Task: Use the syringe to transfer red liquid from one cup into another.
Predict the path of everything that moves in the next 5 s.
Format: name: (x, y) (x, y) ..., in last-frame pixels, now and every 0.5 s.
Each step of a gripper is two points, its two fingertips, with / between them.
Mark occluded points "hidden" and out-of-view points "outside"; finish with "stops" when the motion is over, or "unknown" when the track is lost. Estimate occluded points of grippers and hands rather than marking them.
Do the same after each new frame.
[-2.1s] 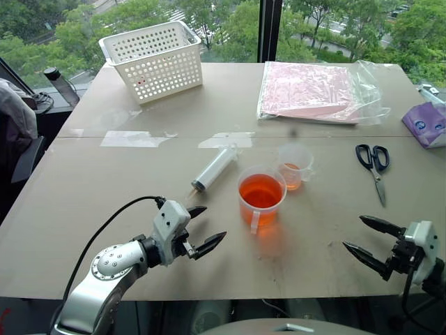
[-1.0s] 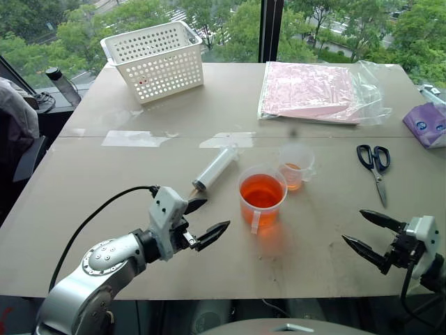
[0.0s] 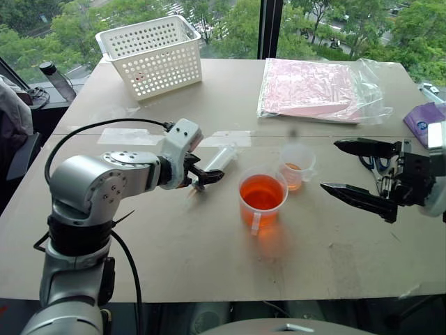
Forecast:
clear plastic syringe: (215, 168) (215, 168) (215, 168) (215, 168) (214, 168) (214, 165) (214, 159) (218, 145) (226, 123) (228, 114) (216, 104)
left gripper: (201, 159)/(224, 173) (206, 151)/(227, 168) (209, 153)/(228, 170) (219, 148)/(238, 164) (215, 152)/(232, 166) (214, 157)/(225, 166) (215, 152)/(226, 161) (220, 138)/(231, 146) (226, 112)/(240, 118) (224, 105)/(241, 108) (211, 94)/(229, 97)
right gripper: (333, 143)/(320, 184) (330, 145)/(314, 184) (331, 145)/(313, 183) (335, 144)/(316, 181) (334, 143)/(315, 181) (333, 143)/(313, 180) (332, 144)/(312, 181) (332, 144)/(311, 181) (330, 139)/(310, 177) (328, 127)/(308, 165) (325, 109)/(305, 144)

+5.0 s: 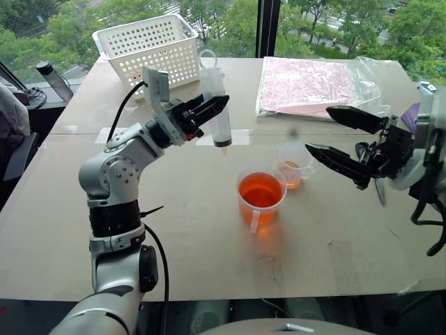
clear plastic syringe: (216, 104) (248, 93) (272, 128) (279, 143) (282, 143) (280, 144) stops
left gripper: (211, 94)/(229, 97) (244, 80)/(266, 91) (269, 116)/(287, 134) (278, 130)/(294, 149) (281, 131)/(298, 149) (279, 131)/(295, 150) (278, 133)/(295, 153) (277, 134)/(294, 154) (277, 135)/(293, 155) (277, 134)/(293, 155) (278, 138)/(294, 159)
right gripper: (325, 109)/(305, 144) (314, 62)/(291, 80) (328, 67)/(306, 84) (316, 84)/(298, 100) (298, 100)/(288, 109) (295, 100)/(286, 107) (294, 103)/(284, 110) (294, 100)/(283, 108) (293, 98)/(283, 105) (293, 95)/(283, 102) (294, 92)/(283, 101)

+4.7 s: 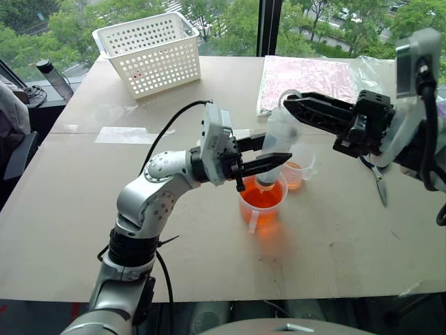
clear plastic syringe: (277, 143) (281, 149) (284, 146) (285, 114) (301, 82) (318, 88) (323, 99) (323, 103) (321, 109) (321, 113) (318, 90)
left gripper: (276, 134)/(292, 155) (279, 141)/(295, 162) (281, 139)/(298, 160) (282, 109)/(300, 129) (297, 77)/(316, 94) (314, 81)/(332, 99) (320, 92)/(337, 111) (319, 96)/(335, 115) (319, 100)/(335, 118) (320, 100)/(335, 119) (316, 77)/(334, 95)
right gripper: (293, 95)/(283, 102) (295, 90)/(282, 101) (304, 78)/(288, 92) (332, 42)/(319, 50) (349, 22)/(341, 25) (351, 30)/(341, 31) (349, 45)/(338, 46) (346, 57)/(337, 61) (343, 67)/(334, 72) (339, 75)/(330, 80) (348, 60)/(332, 68)

